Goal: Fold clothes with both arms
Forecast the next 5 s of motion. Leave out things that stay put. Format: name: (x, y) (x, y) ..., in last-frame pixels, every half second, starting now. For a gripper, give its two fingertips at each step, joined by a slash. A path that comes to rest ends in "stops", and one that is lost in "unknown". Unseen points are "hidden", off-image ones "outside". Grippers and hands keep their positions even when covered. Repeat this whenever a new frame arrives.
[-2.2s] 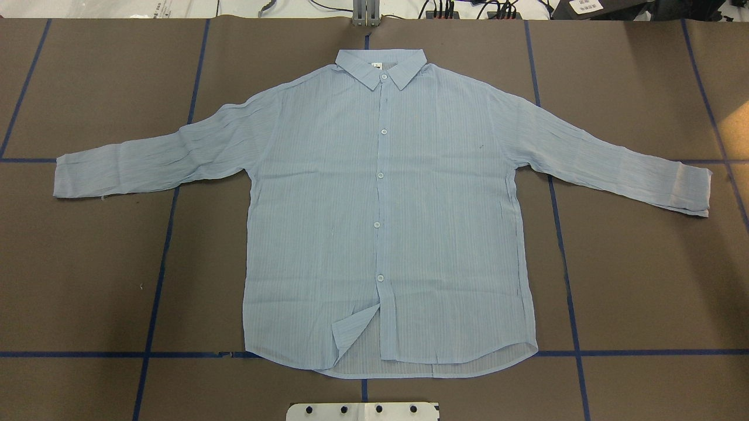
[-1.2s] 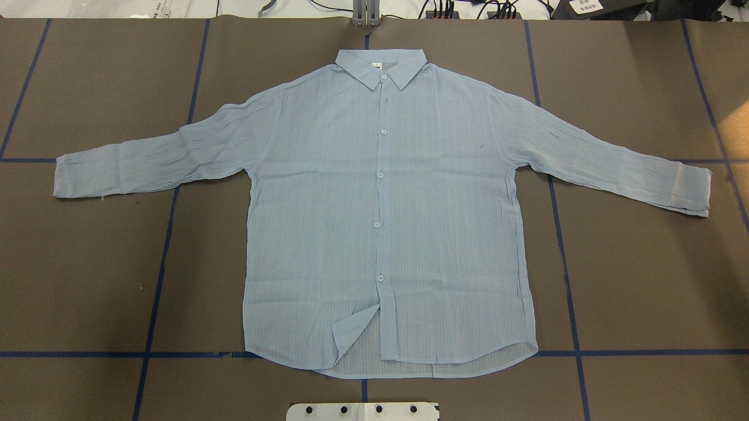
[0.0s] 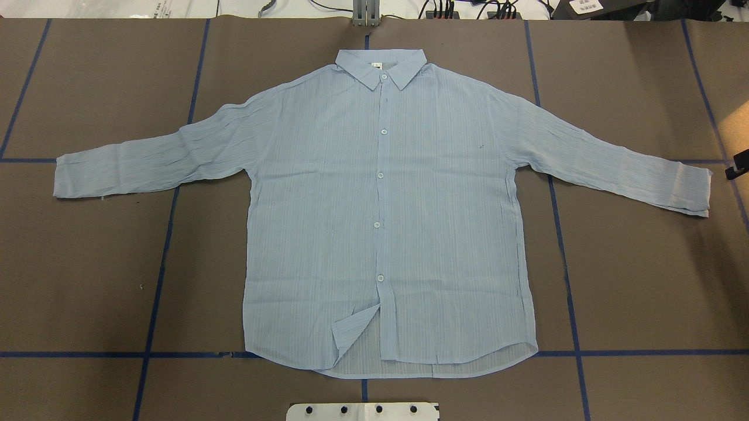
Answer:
light blue button-up shirt: (384, 210) (384, 210) (384, 210) (384, 210) (384, 210) (384, 210) (383, 210) (380, 210) (377, 210) (371, 212) (364, 213)
robot's right gripper: (728, 175)/outside (699, 180)/(739, 188) (690, 187)/(730, 195) (687, 188)/(724, 198) (687, 193)/(723, 202) (690, 197)/(714, 204) (696, 198)/(697, 198) (687, 189)/(688, 189) (640, 158)/(640, 159) (501, 127)/(502, 127) (386, 121)/(387, 121)

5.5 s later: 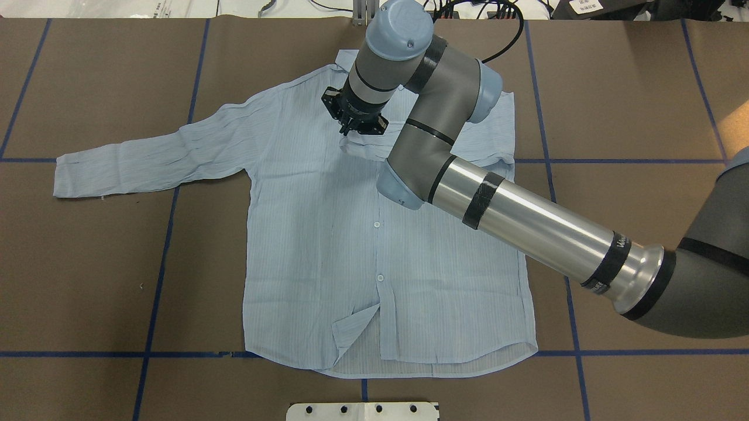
robot's left gripper: outside outside outside outside/(4, 181) (26, 180)/(63, 181) (55, 194)/(88, 195) (54, 194)/(86, 196) (50, 194)/(81, 195) (53, 196)/(73, 197) (63, 191)/(64, 191) (85, 169)/(85, 169)
robot's right gripper: (344, 131)/(345, 132) (330, 140)/(333, 142) (293, 132)/(324, 151) (333, 117)/(369, 143) (361, 121)/(396, 146) (367, 123)/(402, 148) (367, 123)/(403, 148) (367, 123)/(403, 148) (367, 123)/(402, 148) (370, 124)/(406, 150) (384, 125)/(419, 150)

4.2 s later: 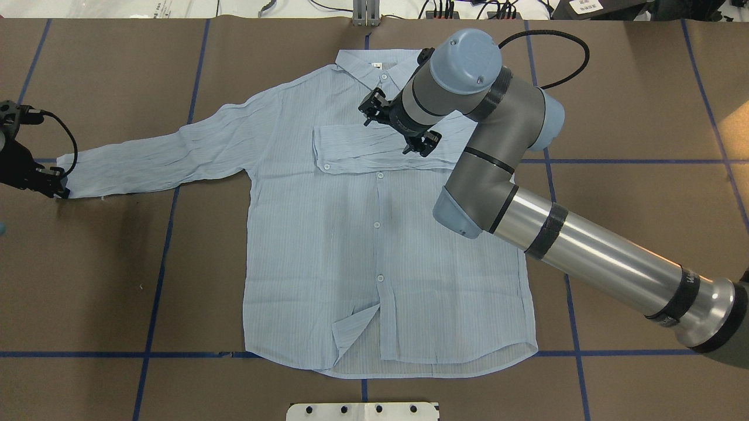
light blue button-up shirt: (357, 214) (358, 214) (363, 215) (370, 216) (381, 219) (387, 221) stops
robot's left gripper: (57, 195)/(68, 195) (69, 184)/(69, 184) (115, 150)/(115, 150) (233, 148)/(233, 148) (351, 147)/(351, 147) (412, 144)/(412, 143) (438, 160)/(439, 160) (443, 178)/(466, 166) (410, 189)/(445, 173) (344, 199)/(378, 187) (333, 194)/(367, 181)
robot's right gripper: (369, 124)/(404, 149) (372, 125)/(407, 151) (405, 124)/(440, 148) (469, 119)/(505, 137) (502, 122)/(539, 137) (512, 123)/(549, 139) (527, 128)/(564, 142) (533, 132)/(571, 146) (528, 166)/(567, 182) (500, 248)/(537, 271) (507, 303)/(543, 328)

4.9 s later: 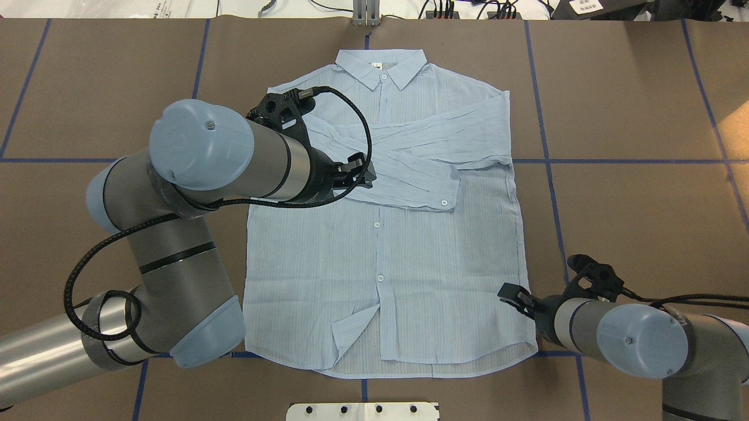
robot's left gripper: (334, 195)/(368, 182) (331, 192)/(365, 180) (326, 193)/(361, 180) (318, 196)/(352, 184) (316, 194)/(350, 181) (311, 198)/(345, 185) (280, 265)/(313, 253) (242, 320)/(275, 308) (237, 347)/(266, 335) (241, 356)/(266, 345) (244, 356)/(266, 347)
robot's right gripper: (505, 298)/(542, 323) (512, 316)/(545, 339) (517, 330)/(542, 346) (523, 342)/(541, 354) (531, 351)/(531, 351) (534, 351)/(534, 351) stops

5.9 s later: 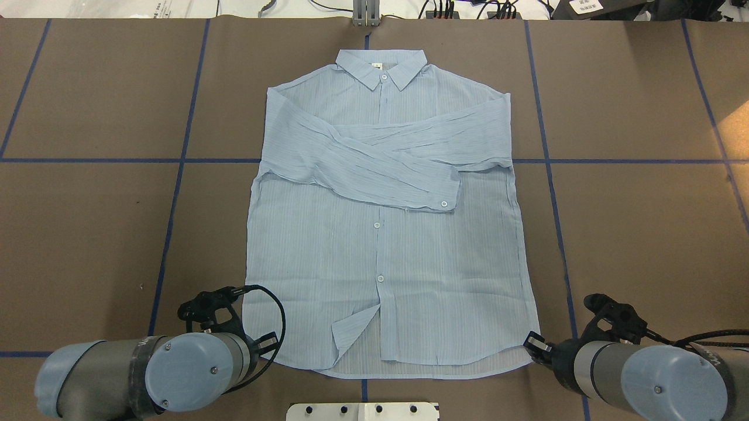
light blue button-up shirt: (389, 222) (390, 225) (393, 241) (394, 227) (393, 193) (393, 173) (391, 166) (391, 157) stops
robot's left gripper: (252, 350)/(252, 350) (251, 349)/(251, 349) (244, 357)/(244, 357) (250, 287)/(250, 287) (251, 200)/(251, 200) (271, 143)/(271, 143) (278, 110)/(278, 110) (276, 101)/(276, 101) (274, 95)/(274, 95) (272, 94)/(272, 94) (267, 98)/(271, 96)
robot's right gripper: (537, 355)/(537, 355) (538, 362)/(538, 362) (556, 378)/(556, 378) (559, 318)/(559, 318) (558, 225)/(558, 225) (536, 152)/(536, 152) (517, 118)/(517, 118) (517, 110)/(517, 110) stops

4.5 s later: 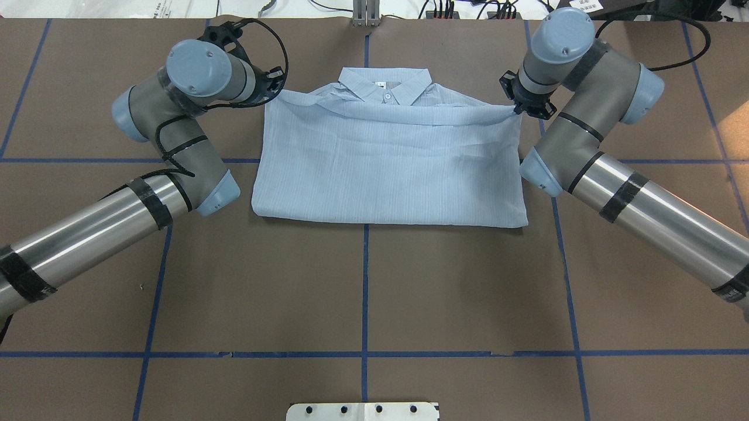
light blue button-up shirt: (390, 153) (390, 153) (390, 153) (390, 153) (390, 153) (390, 153) (390, 153) (390, 153) (390, 153) (408, 177) (427, 200)
robot's left gripper: (272, 94)/(272, 94) (267, 98)/(271, 96) (264, 99)/(272, 95) (264, 98)/(273, 94) (264, 98)/(273, 94) (262, 100)/(271, 95) (261, 100)/(270, 96) (258, 101)/(267, 97) (257, 103)/(266, 98) (254, 105)/(263, 101) (260, 112)/(269, 107)
robot's right gripper: (518, 110)/(518, 110) (514, 109)/(514, 109) (500, 98)/(520, 115) (498, 121)/(529, 147) (506, 168)/(537, 197) (508, 198)/(537, 228) (512, 209)/(538, 237) (510, 215)/(526, 233) (516, 222)/(516, 223) (535, 252)/(535, 252) (547, 364)/(547, 364)

